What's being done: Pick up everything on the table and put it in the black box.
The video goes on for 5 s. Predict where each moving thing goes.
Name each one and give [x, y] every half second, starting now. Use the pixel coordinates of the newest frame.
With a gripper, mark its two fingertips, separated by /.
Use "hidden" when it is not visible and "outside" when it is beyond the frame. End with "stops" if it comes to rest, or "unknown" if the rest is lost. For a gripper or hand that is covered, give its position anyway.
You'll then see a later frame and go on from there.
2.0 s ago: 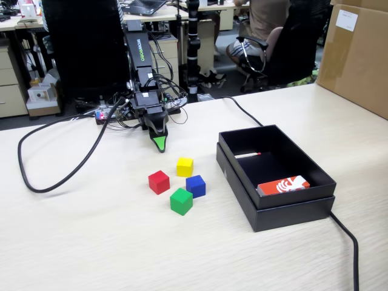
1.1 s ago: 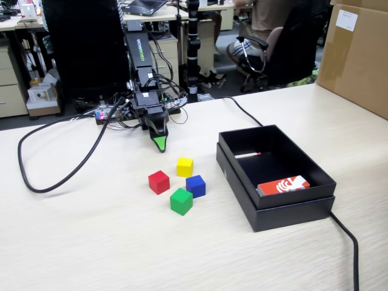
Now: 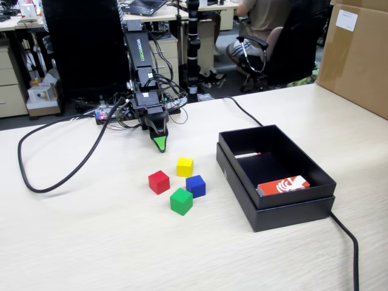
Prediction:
red cube: [159, 182] [159, 182] [159, 182] [159, 182] [159, 182] [158, 180] [173, 158] [241, 118] [262, 156] [267, 169] [267, 169]
black robot gripper: [162, 152]/[161, 135] [162, 152]/[161, 135] [162, 152]/[161, 135] [159, 150]/[162, 146] [157, 153]/[162, 160] [156, 173]/[160, 185] [170, 159]/[174, 169] [233, 125]/[248, 125] [248, 143]/[265, 146] [216, 146]/[238, 146] [178, 170]/[196, 175]

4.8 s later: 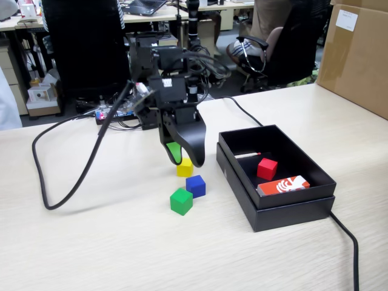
green cube: [181, 201] [180, 200] [178, 199] [215, 146] [249, 148] [271, 157] [276, 158] stops
blue cube: [196, 187] [196, 187] [196, 187] [196, 187] [196, 187] [196, 187] [196, 187] [196, 187] [195, 187] [218, 152] [240, 143]
black robot gripper: [178, 164]/[199, 167] [177, 179]/[191, 187] [175, 193]/[183, 206] [209, 151]/[223, 155] [242, 150]/[256, 155] [256, 154]/[280, 157] [212, 156]/[234, 161] [187, 170]/[204, 183] [188, 183]/[199, 198] [211, 154]/[223, 162] [233, 145]/[246, 151]

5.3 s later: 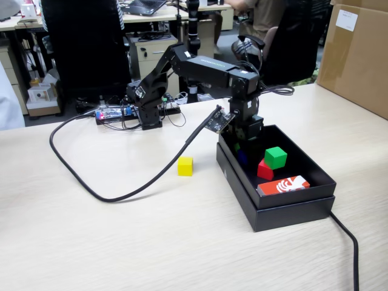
yellow cube: [186, 167] [186, 167] [186, 167] [190, 165] [210, 158] [230, 152] [247, 147] [250, 150] stops
black robot gripper: [241, 158]/[252, 165] [219, 159]/[228, 168] [198, 161]/[204, 171] [185, 161]/[189, 172] [205, 156]/[212, 166] [224, 151]/[234, 159] [239, 143]/[252, 148] [235, 122]/[253, 120] [179, 115]/[183, 107] [165, 129]/[166, 116] [163, 148]/[164, 132]

